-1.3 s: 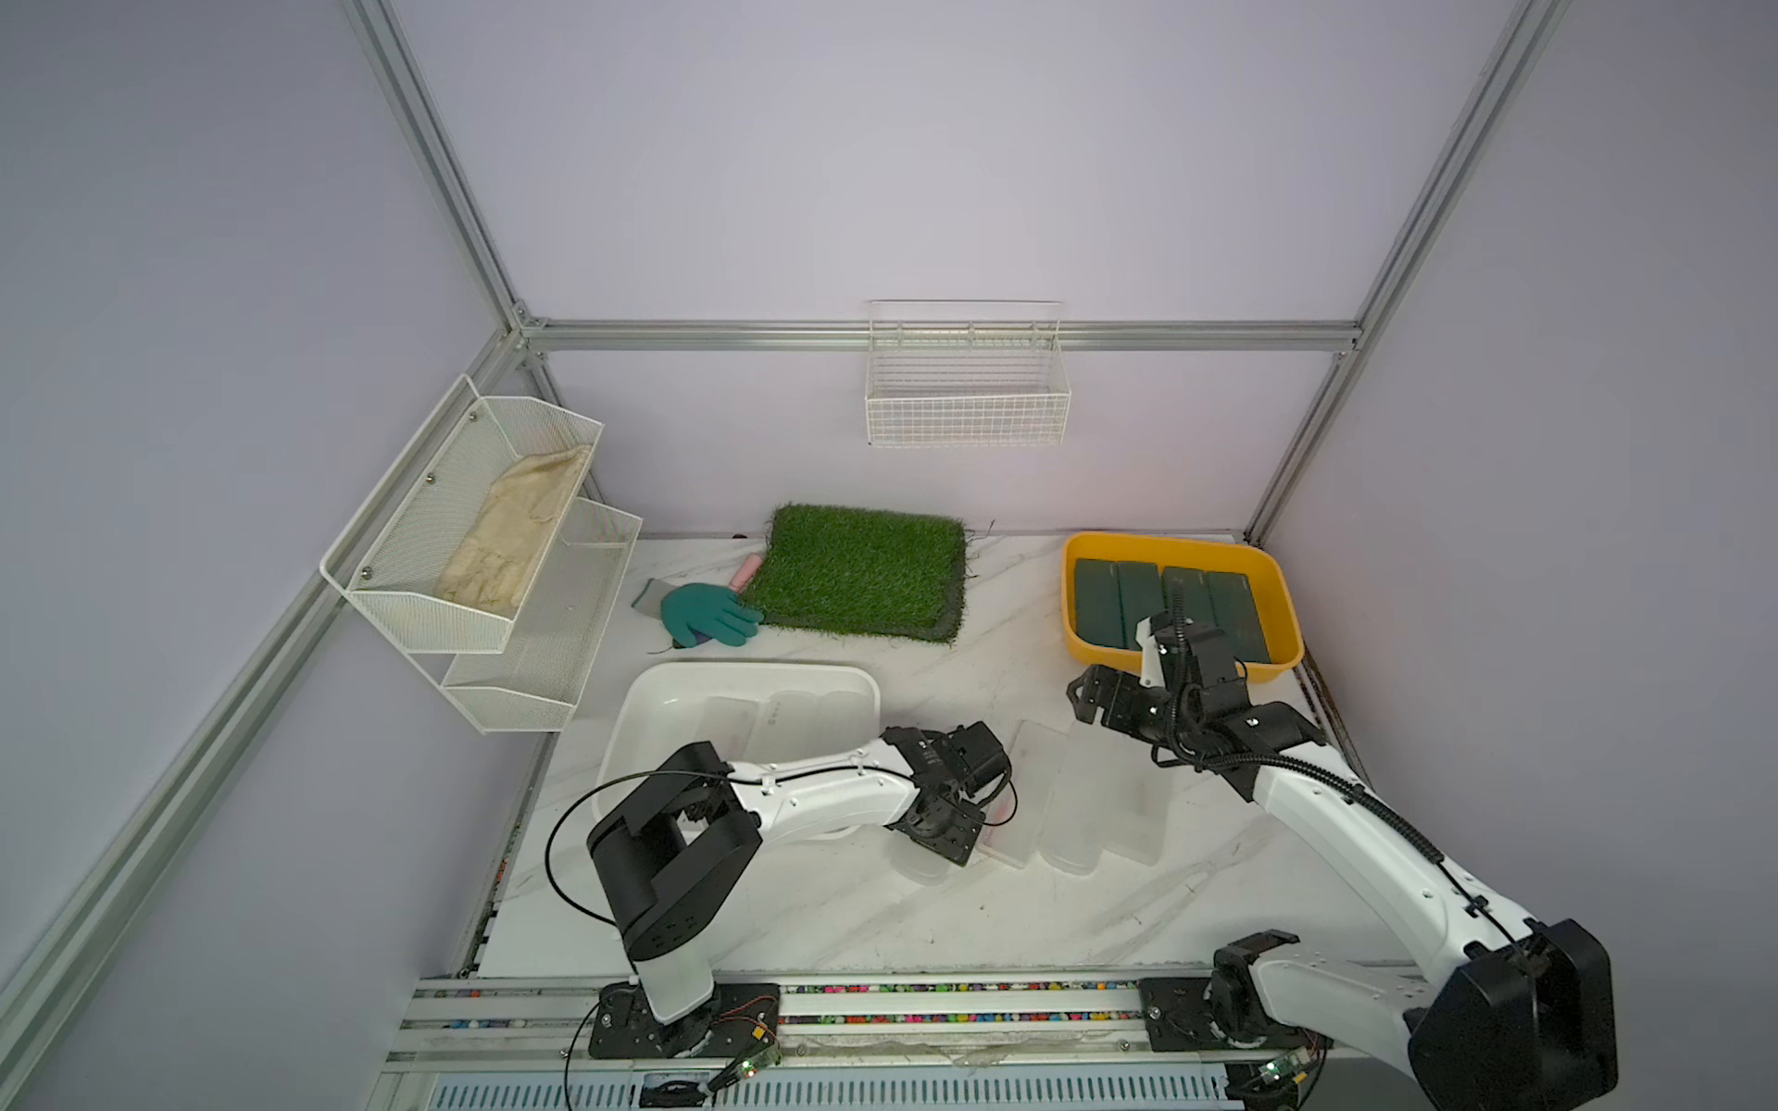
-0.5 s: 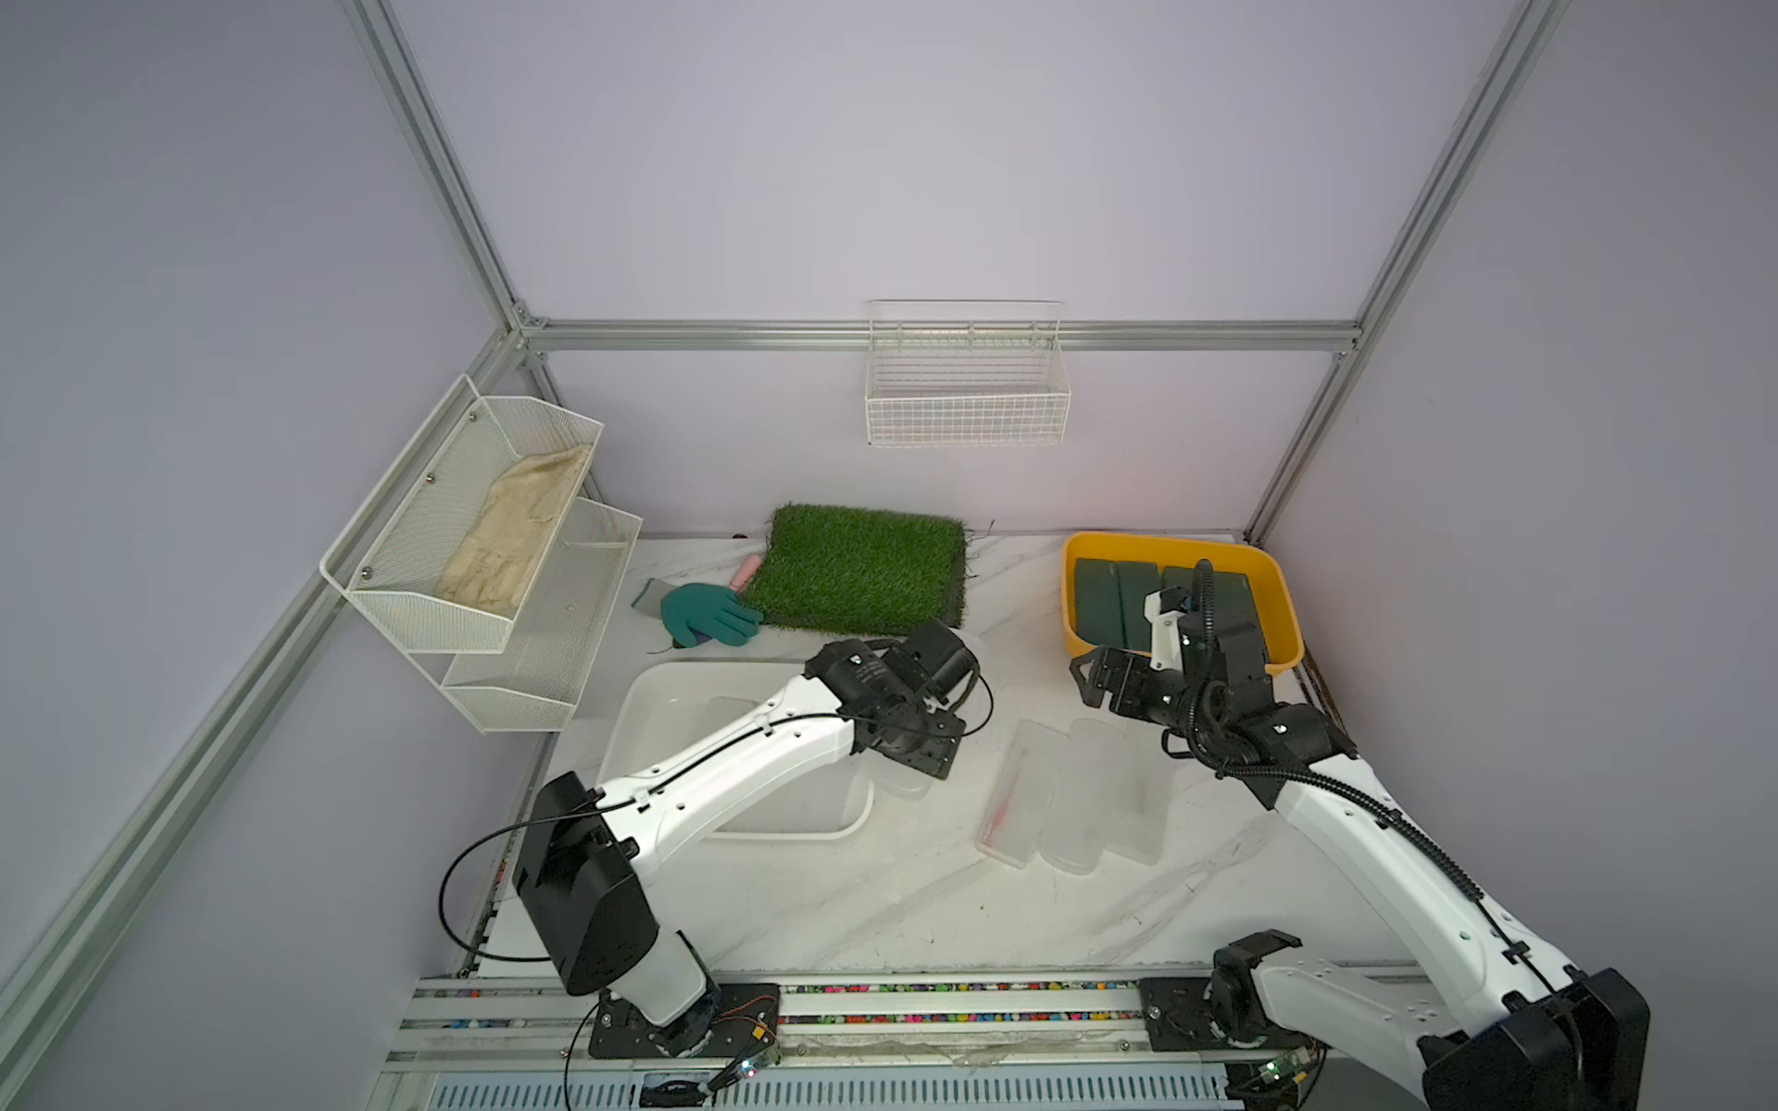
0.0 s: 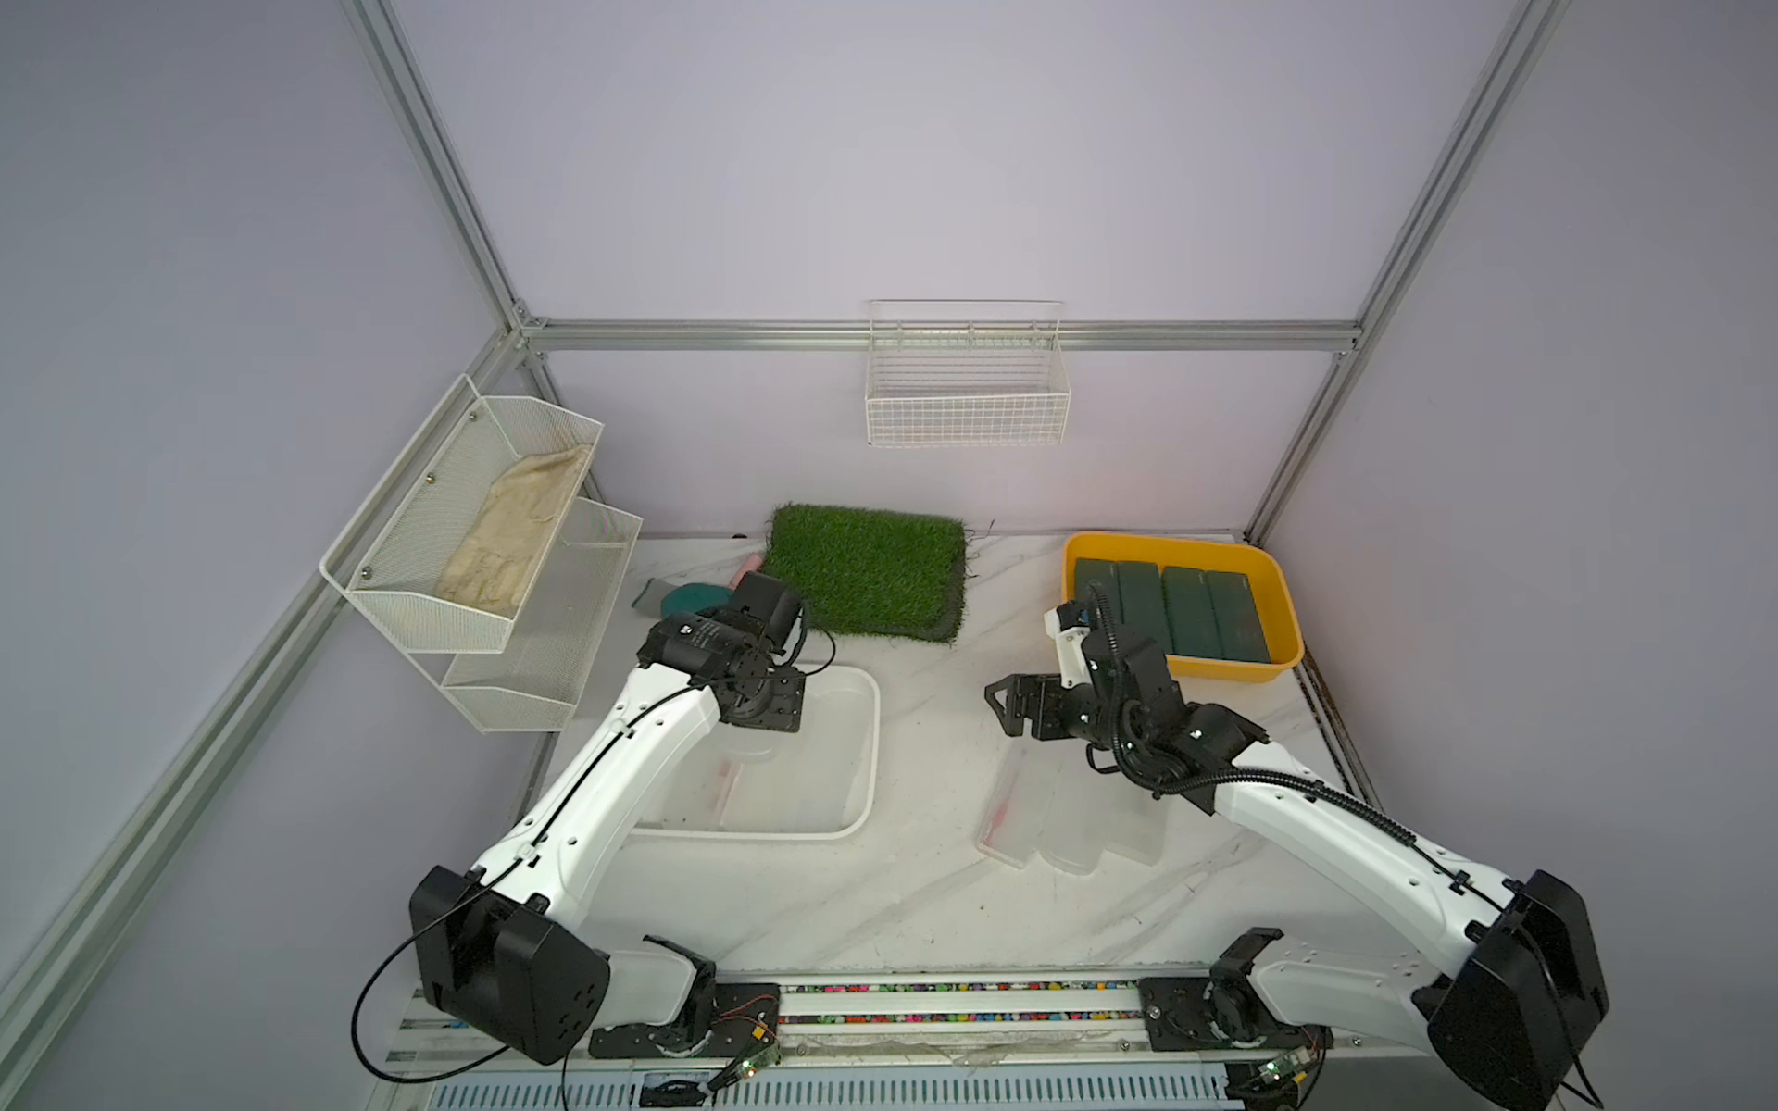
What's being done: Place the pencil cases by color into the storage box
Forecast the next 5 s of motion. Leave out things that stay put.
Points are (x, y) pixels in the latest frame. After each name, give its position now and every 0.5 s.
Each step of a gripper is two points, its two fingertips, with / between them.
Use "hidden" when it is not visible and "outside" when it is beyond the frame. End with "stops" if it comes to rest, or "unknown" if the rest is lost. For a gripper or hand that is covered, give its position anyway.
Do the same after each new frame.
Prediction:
white storage box: (742, 750) (743, 748) (744, 746) (745, 744) (766, 728) stops
robot's left gripper: (729, 703)/(787, 710) (675, 747)/(731, 754) (653, 746)/(708, 753) (644, 746)/(699, 752) (667, 746)/(721, 748) (672, 753)/(725, 757) (654, 752)/(723, 759) (692, 706)/(767, 708) (803, 707)/(876, 725) (935, 773)/(1000, 814) (972, 787)/(1038, 824)
robot's right gripper: (987, 692)/(1045, 690) (907, 736)/(962, 724) (847, 771)/(905, 753) (862, 760)/(922, 745) (898, 729)/(958, 718) (903, 722)/(963, 711) (908, 729)/(968, 717) (903, 708)/(964, 699) (1004, 661)/(1066, 670) (1078, 711)/(1140, 734) (1104, 709)/(1165, 738)

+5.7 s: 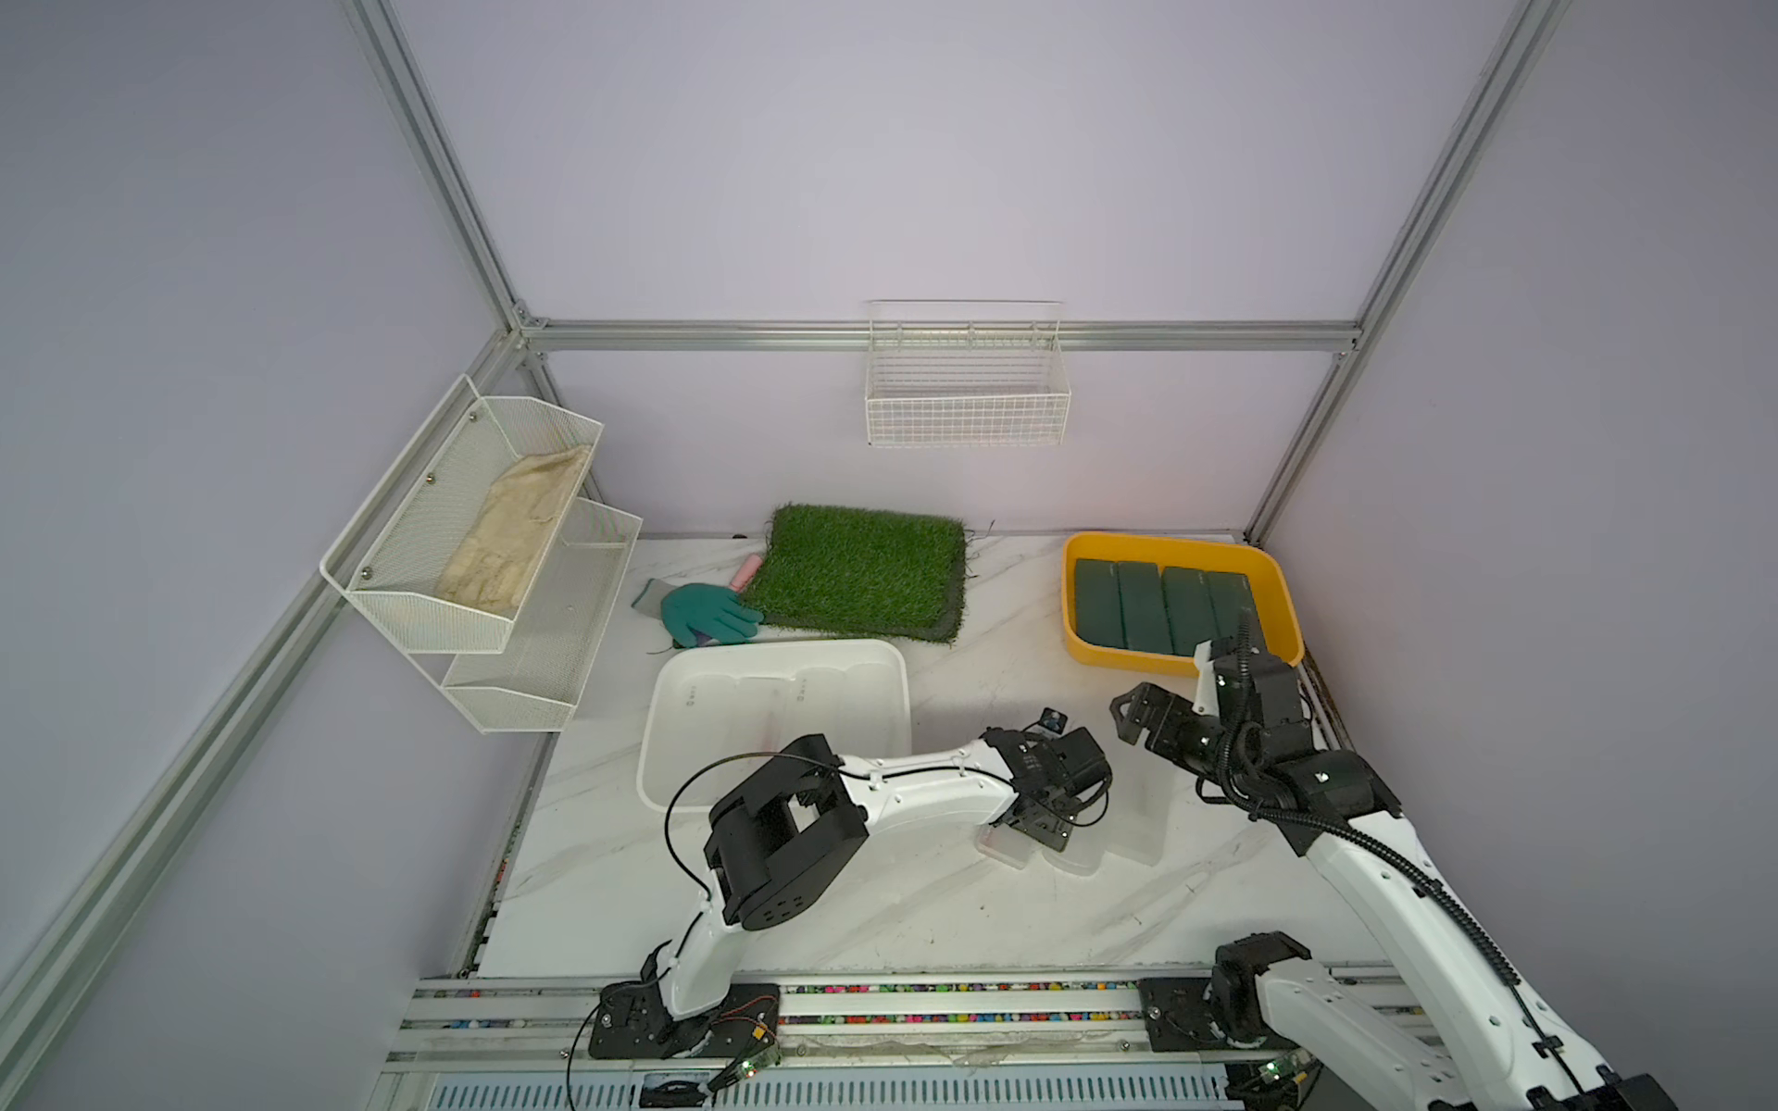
translucent pencil case with pink pen: (1022, 794) (1022, 794) (1020, 790) (1007, 774) (984, 745) (912, 725) (806, 710) (756, 722) (731, 729) (717, 731) (705, 733)
robot's left gripper: (987, 787)/(1051, 818) (985, 786)/(1043, 812) (994, 788)/(1038, 807) (996, 772)/(1042, 792) (981, 739)/(1030, 755) (882, 700)/(932, 709) (782, 703)/(833, 703) (728, 736)/(778, 730) (704, 735)/(754, 728) (701, 733)/(749, 730) (677, 739)/(725, 735)
robot's right gripper: (1115, 704)/(1175, 735) (1117, 703)/(1177, 734) (1109, 711)/(1170, 741) (1105, 717)/(1166, 747) (1102, 714)/(1162, 742) (1050, 718)/(1105, 732) (916, 757)/(967, 736) (857, 797)/(900, 745) (853, 809)/(889, 746) (848, 822)/(880, 757) (852, 823)/(883, 756)

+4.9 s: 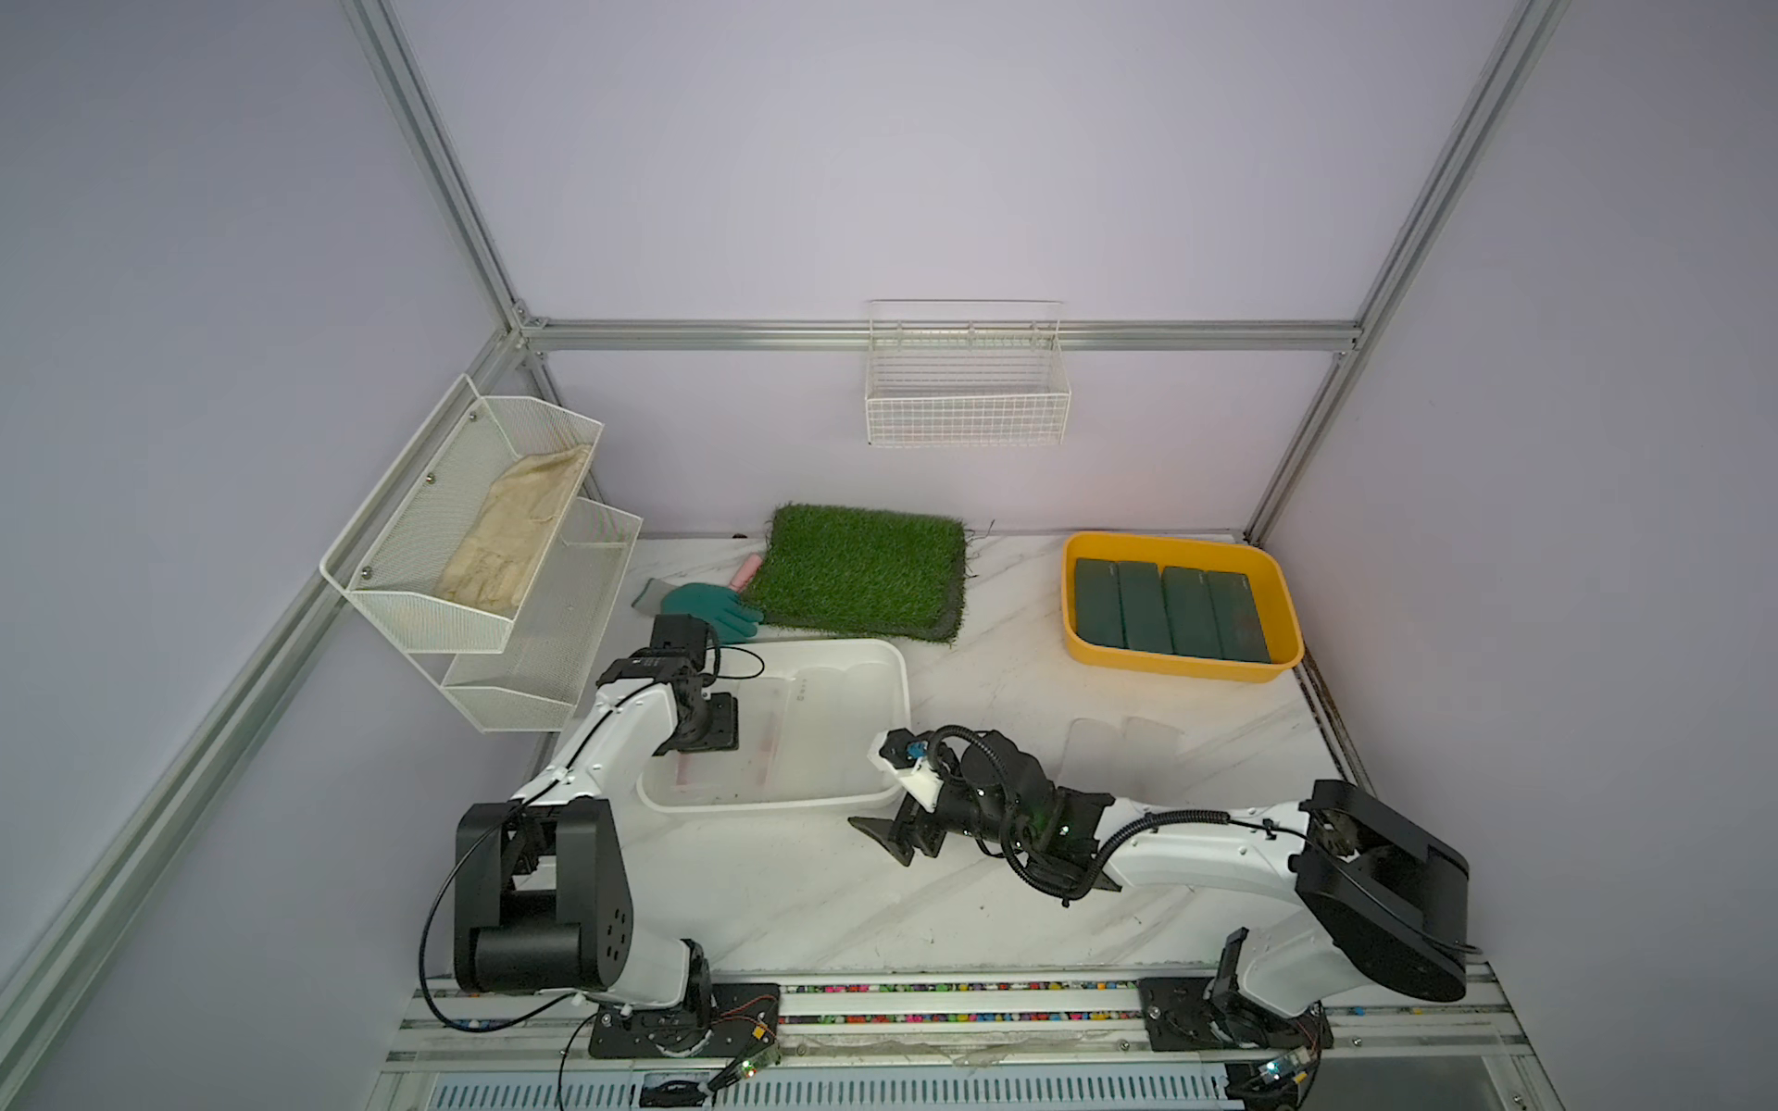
robot's left gripper: (679, 740)/(728, 736) (674, 740)/(723, 739) (659, 733)/(729, 734) (657, 681)/(728, 681) (723, 656)/(793, 662) (824, 658)/(893, 678) (913, 716)/(980, 747) (963, 743)/(1030, 779) (960, 752)/(1029, 784) (939, 751)/(1011, 778) (934, 755)/(1006, 781)
robot's right gripper: (851, 823)/(882, 756) (854, 824)/(885, 757) (855, 825)/(886, 758) (855, 825)/(886, 757) (887, 778)/(926, 724) (994, 689)/(1053, 671) (1081, 690)/(1144, 706) (1114, 709)/(1175, 735) (1102, 722)/(1159, 743) (1063, 733)/(1121, 746) (1065, 736)/(1124, 749)

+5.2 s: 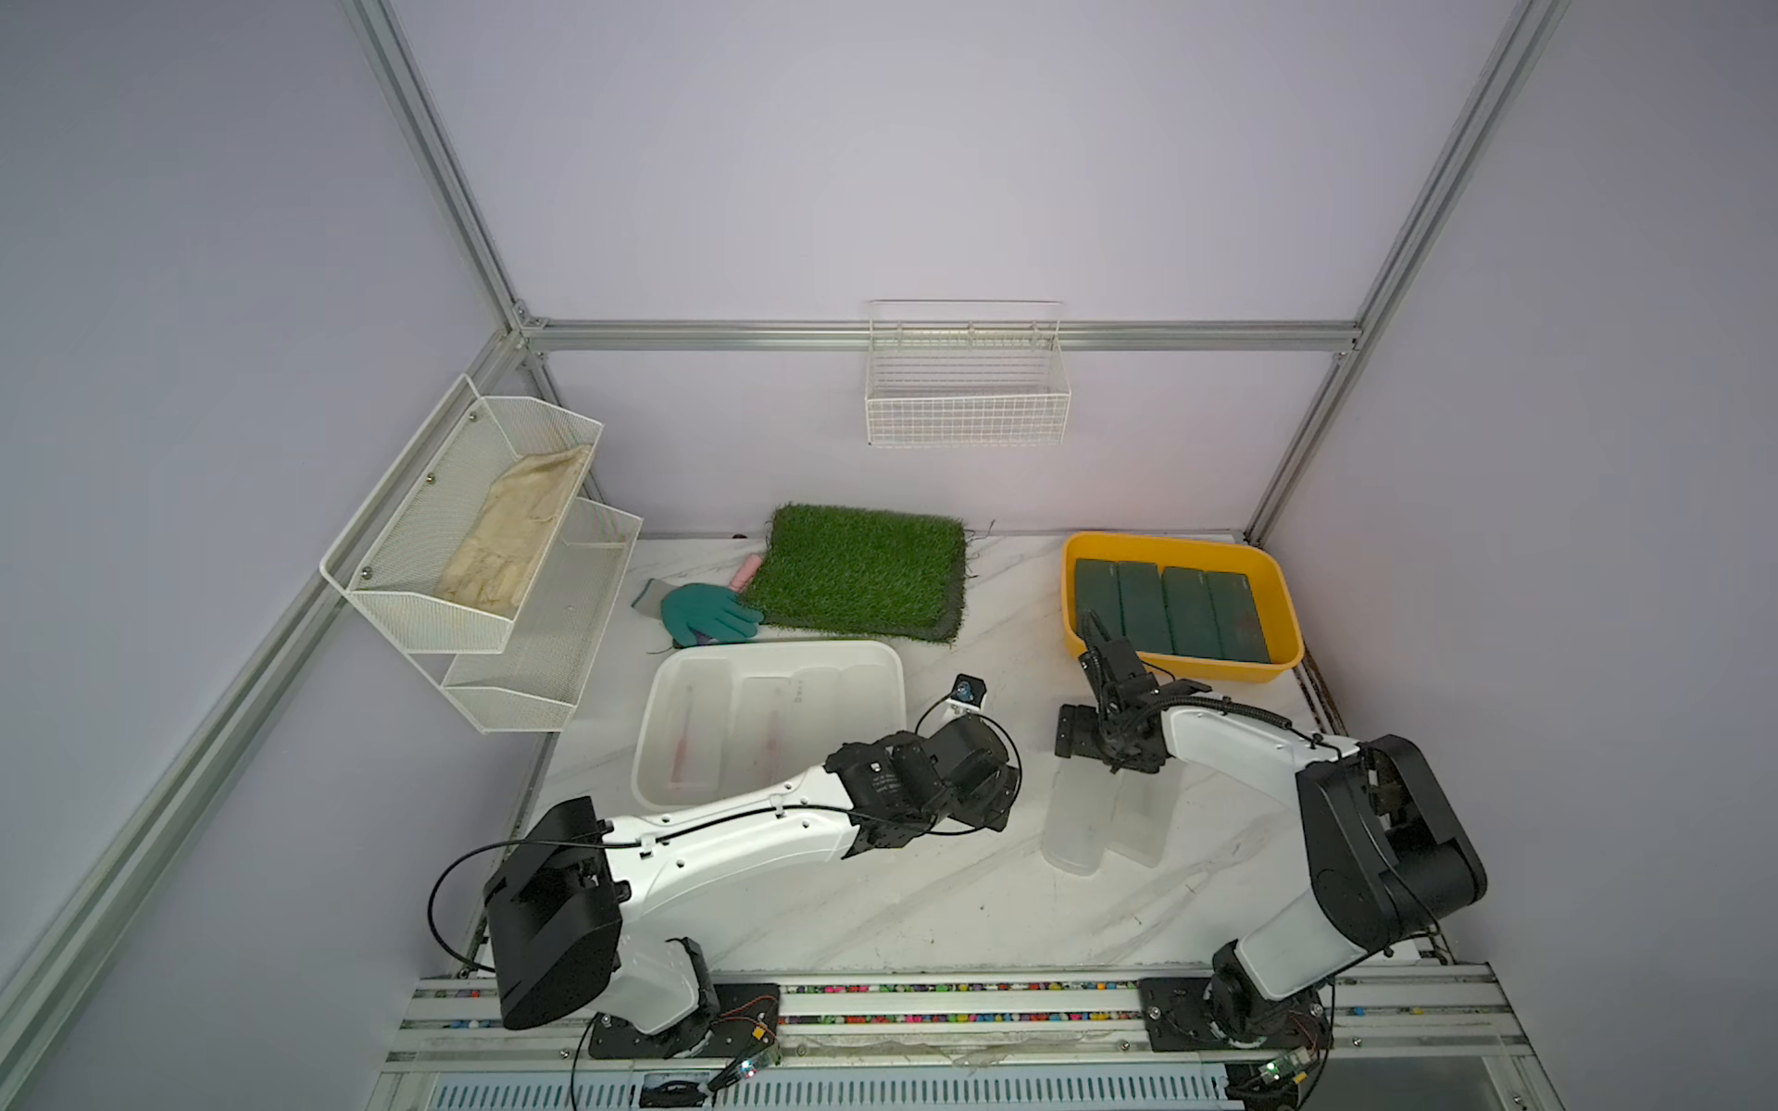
rounded translucent pencil case: (1078, 800) (1072, 794) (1036, 778) (999, 762) (992, 761) (992, 764) (992, 764) (986, 758) (980, 740) (942, 690) (826, 694)
robot's left gripper: (934, 755)/(1006, 781) (924, 759)/(997, 782) (899, 757)/(974, 777) (893, 777)/(966, 798) (937, 773)/(1007, 797) (951, 780)/(1017, 804) (951, 777)/(1017, 797) (956, 778)/(1006, 793) (957, 760)/(1008, 775) (919, 713)/(975, 722) (792, 723)/(851, 720)
robot's right gripper: (1065, 739)/(1125, 752) (1052, 733)/(1103, 743) (998, 712)/(1047, 723) (976, 694)/(1034, 716) (1089, 625)/(1149, 648) (1094, 653)/(1152, 652) (1087, 657)/(1141, 650) (1085, 657)/(1137, 649) (1105, 636)/(1162, 632) (1103, 628)/(1158, 623) (969, 708)/(1019, 683)

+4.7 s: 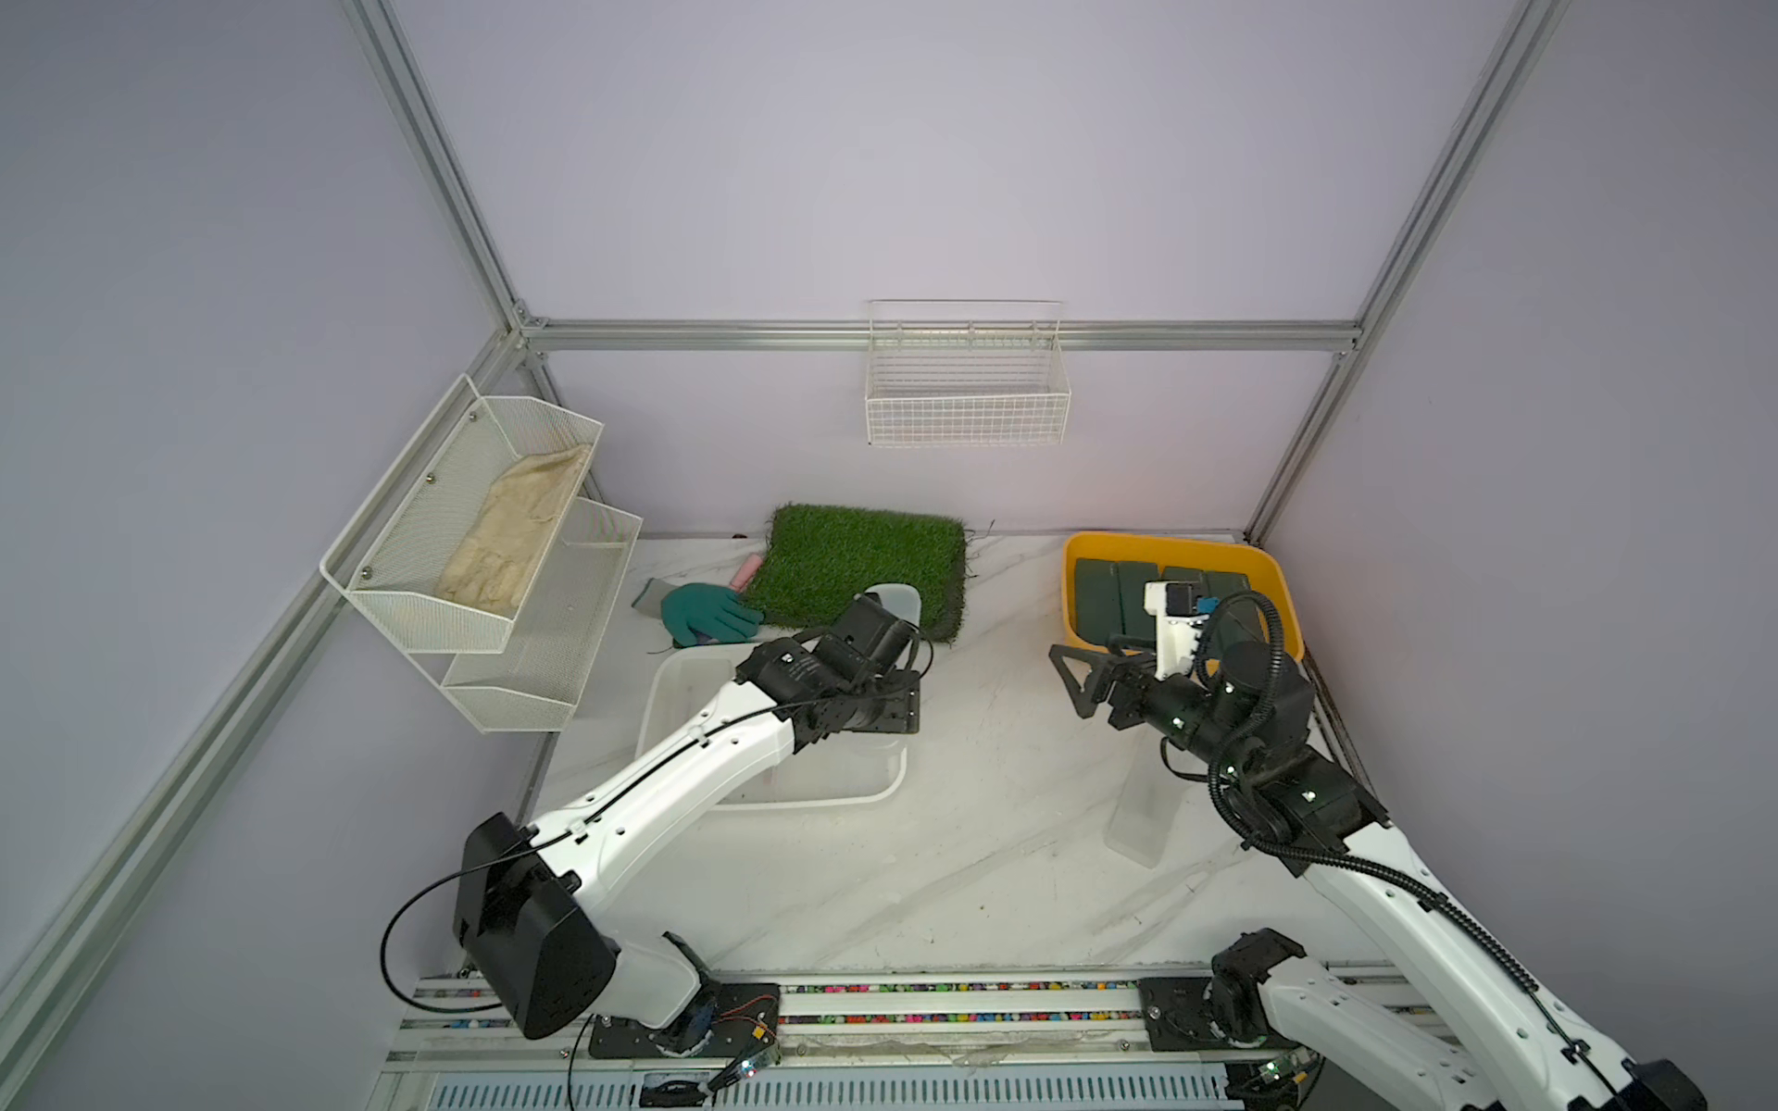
rounded translucent pencil case: (881, 664) (789, 714) (761, 722) (755, 725) stops
robot's left gripper: (857, 703)/(914, 705) (767, 741)/(826, 738) (733, 757)/(793, 753) (724, 770)/(783, 765) (722, 769)/(779, 764) (717, 765)/(773, 762) (705, 749)/(776, 744) (717, 698)/(793, 694) (866, 728)/(937, 756) (929, 756)/(997, 796) (942, 750)/(1011, 791)
robot's right gripper: (1053, 650)/(1105, 641) (930, 751)/(977, 711) (900, 786)/(936, 730) (900, 792)/(936, 736) (901, 794)/(938, 737) (902, 791)/(939, 736) (903, 790)/(943, 736) (920, 723)/(978, 694) (1079, 709)/(1146, 733) (1122, 763)/(1190, 800) (1130, 784)/(1197, 822)

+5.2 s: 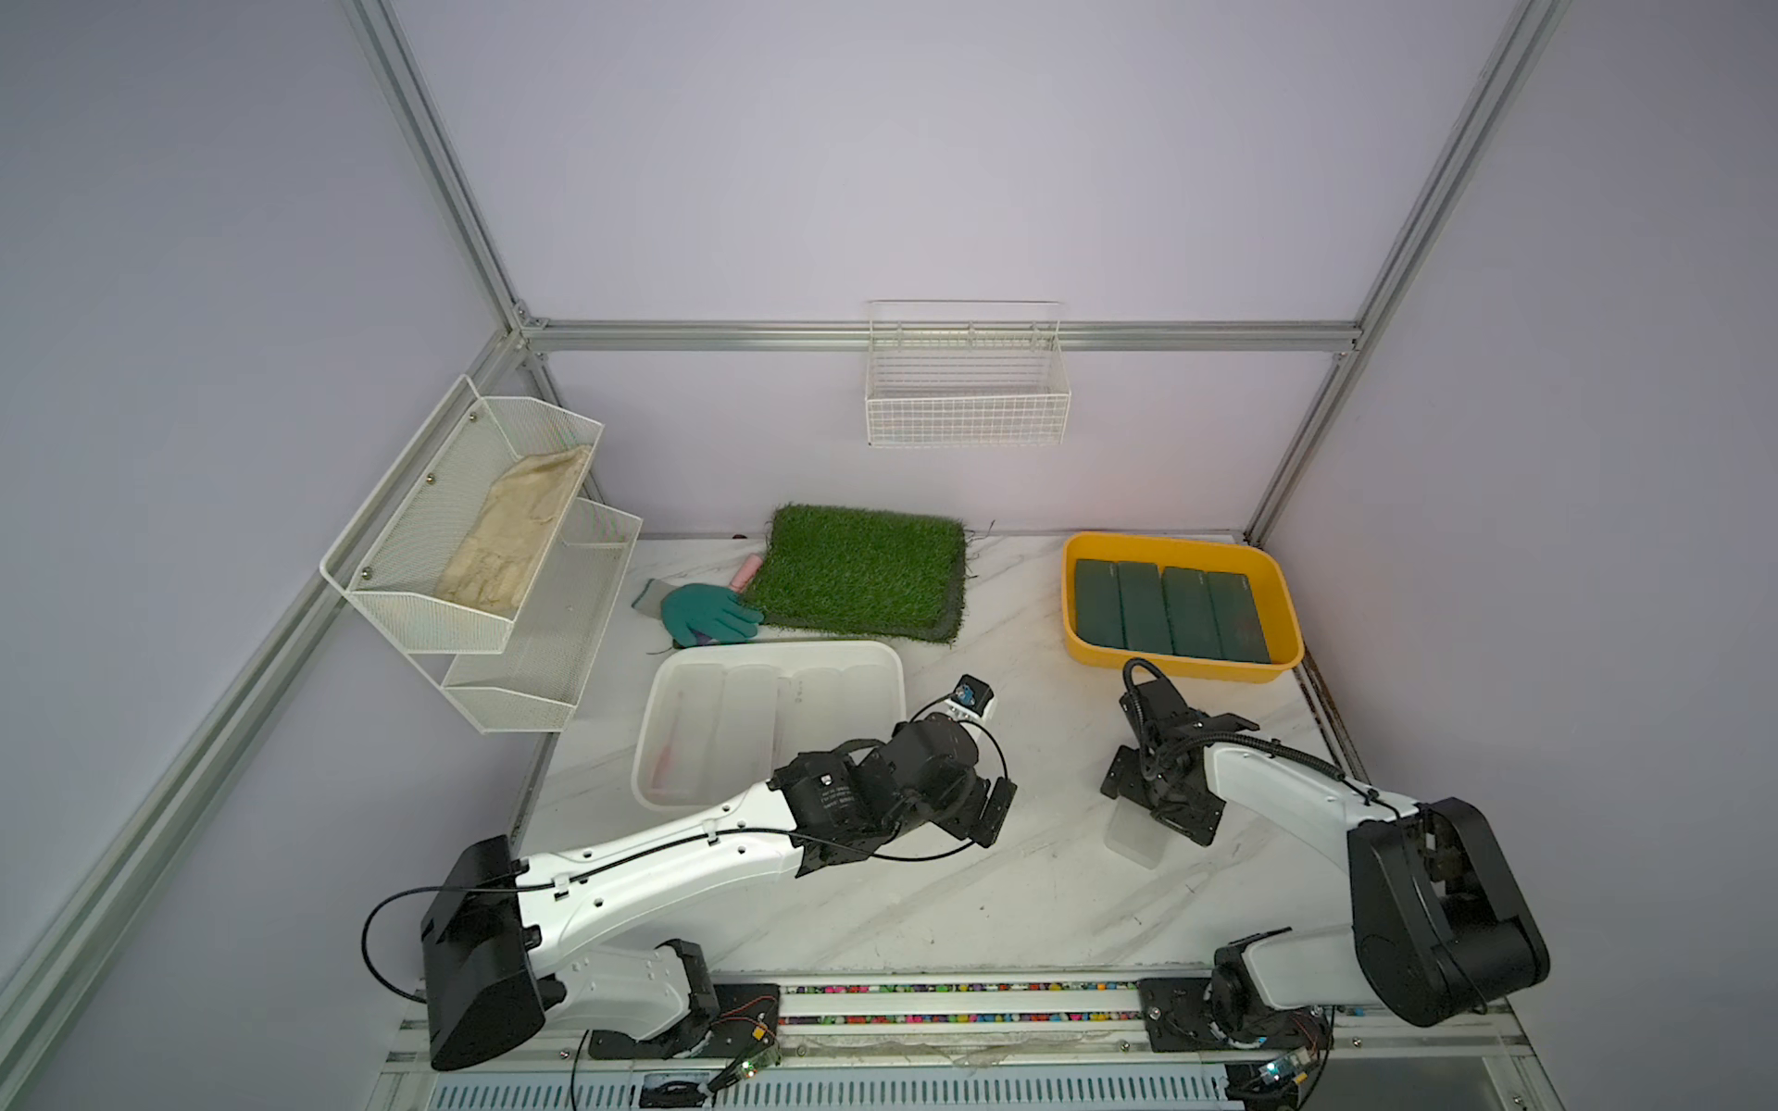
rectangular translucent pencil case: (1150, 794) (1097, 782) (1005, 775) (1000, 772) (1000, 772) (1000, 772) (1000, 772) (1000, 773) (998, 776) (992, 780) (986, 786)
robot's left gripper: (944, 749)/(1013, 790) (923, 750)/(993, 789) (865, 753)/(941, 778) (870, 765)/(946, 781) (969, 781)/(1039, 794) (980, 781)/(1049, 789) (973, 781)/(1036, 784) (975, 780)/(1030, 783) (971, 784)/(1020, 788) stops
robot's right gripper: (1123, 790)/(1189, 825) (1065, 774)/(1113, 795) (965, 775)/(1031, 794) (1040, 686)/(1102, 722) (1127, 650)/(1196, 682) (1082, 643)/(1149, 645) (1033, 664)/(1086, 640) (1017, 674)/(1063, 643) (984, 620)/(1029, 601) (973, 640)/(1018, 622) (1000, 623)/(1051, 607)

